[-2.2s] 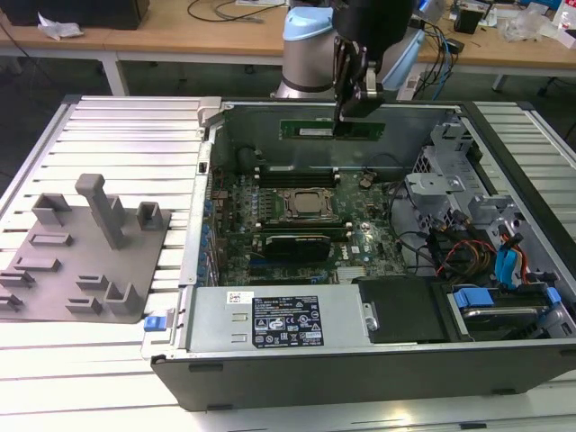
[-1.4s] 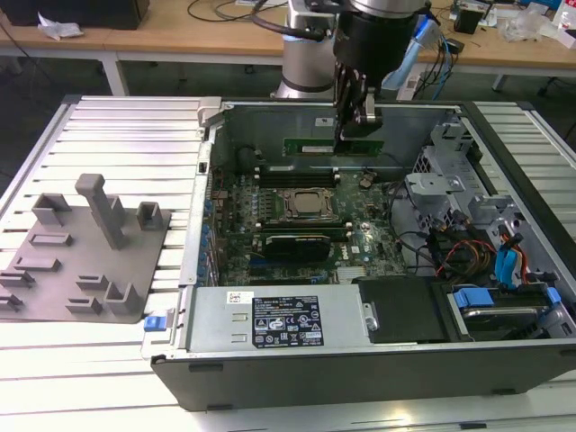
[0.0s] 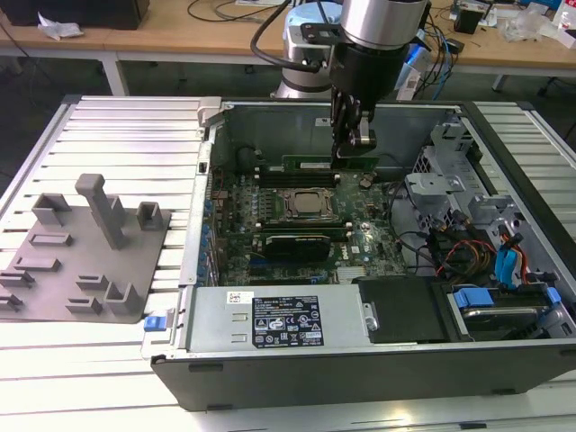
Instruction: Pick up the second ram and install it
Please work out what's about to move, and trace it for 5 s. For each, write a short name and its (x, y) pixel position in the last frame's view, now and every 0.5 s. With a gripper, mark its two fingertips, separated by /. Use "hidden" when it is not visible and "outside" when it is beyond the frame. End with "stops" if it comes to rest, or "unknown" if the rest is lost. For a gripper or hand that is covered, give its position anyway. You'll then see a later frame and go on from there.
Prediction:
green RAM stick: (329, 164) (329, 168) (328, 175) (328, 179) (326, 183) (324, 186) (322, 189) (319, 191) (318, 194) (316, 196) (314, 198)
robot gripper: (338, 167)/(337, 162) (338, 171)/(337, 166) (336, 178)/(336, 173) (336, 182)/(335, 177) (334, 185)/(334, 180) (332, 188)/(332, 183) (330, 191)/(330, 186) (328, 194)/(328, 189) (326, 197)/(326, 191) (325, 199)/(324, 194) (323, 201)/(322, 196)

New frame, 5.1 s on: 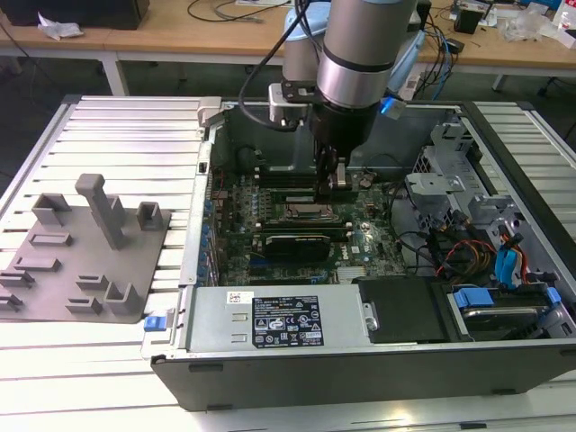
green RAM stick: (314, 198) (309, 203) (307, 207) (306, 209) (306, 211) (305, 214) (305, 216) stops
robot gripper: (322, 202)/(321, 196) (317, 206)/(316, 200) (315, 210)/(314, 204) (314, 212)/(314, 207) (314, 214)/(313, 209) (313, 217)/(313, 212) (312, 220)/(312, 214) stops

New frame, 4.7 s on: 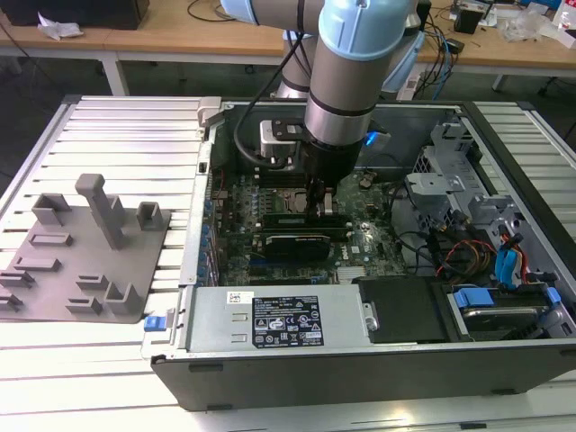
robot gripper: (311, 223)/(311, 218) (312, 224)/(312, 218) (312, 224)/(312, 219) (312, 224)/(312, 219) (312, 225)/(312, 219) (312, 226)/(312, 220) (312, 227)/(312, 219) (314, 207)/(313, 198) (314, 206)/(313, 199) (319, 209)/(319, 204) (328, 213)/(328, 209)

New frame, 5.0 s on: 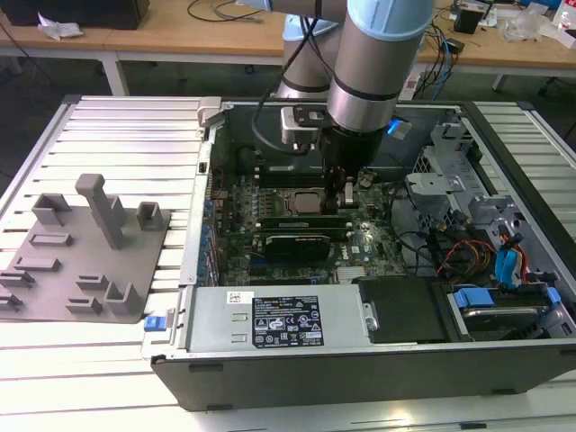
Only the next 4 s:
robot gripper: (328, 213)/(328, 209) (333, 217)/(332, 213) (334, 221)/(333, 217) (319, 221)/(319, 216) (306, 221)/(306, 216) (294, 221)/(294, 217) (283, 221)/(283, 217) (292, 218)/(292, 213) (300, 215)/(300, 211)

